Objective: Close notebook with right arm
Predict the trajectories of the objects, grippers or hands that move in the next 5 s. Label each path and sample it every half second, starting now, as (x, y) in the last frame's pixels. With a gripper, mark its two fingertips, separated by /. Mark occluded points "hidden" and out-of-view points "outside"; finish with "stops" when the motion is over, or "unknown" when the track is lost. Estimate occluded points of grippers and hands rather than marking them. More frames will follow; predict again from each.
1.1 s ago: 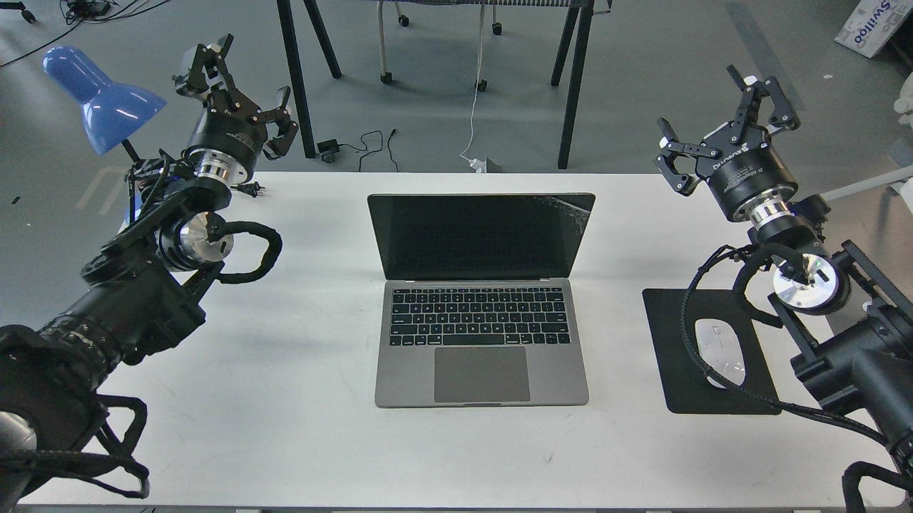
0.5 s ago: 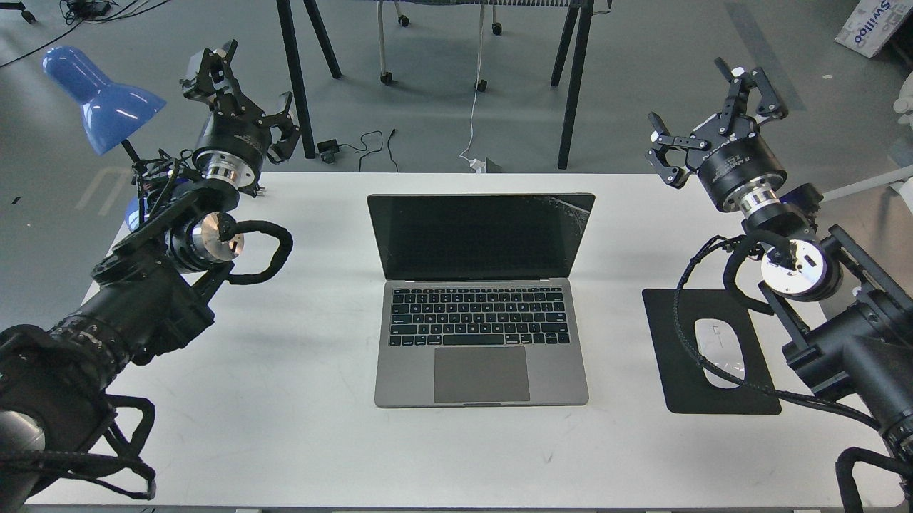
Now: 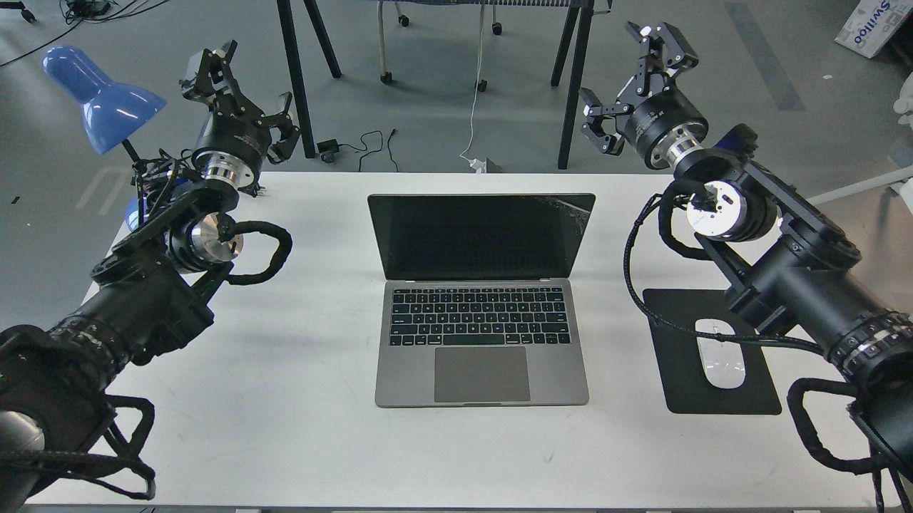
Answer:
grey laptop: (481, 299) (481, 299) (481, 299) (481, 304) (481, 316) (481, 327) (481, 337) stops
robot's right gripper: (632, 27)/(588, 87) (571, 44)/(537, 104) (552, 63)/(522, 123) (524, 84)/(501, 145) (495, 110)/(482, 172) (488, 133)/(483, 194) (490, 170)/(493, 229) (491, 228)/(503, 284) (495, 298)/(519, 346) (520, 320)/(545, 365) (522, 306)/(545, 353)

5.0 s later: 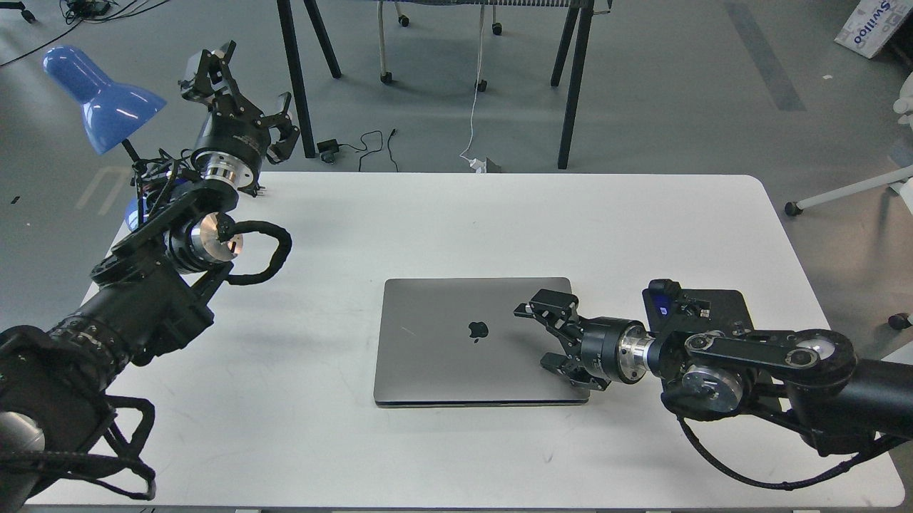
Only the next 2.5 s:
robot's right gripper: (521, 313)/(545, 359) (530, 137)/(530, 198) outside/(599, 60) outside/(630, 44) (698, 46)/(631, 87) (691, 52)/(625, 94)

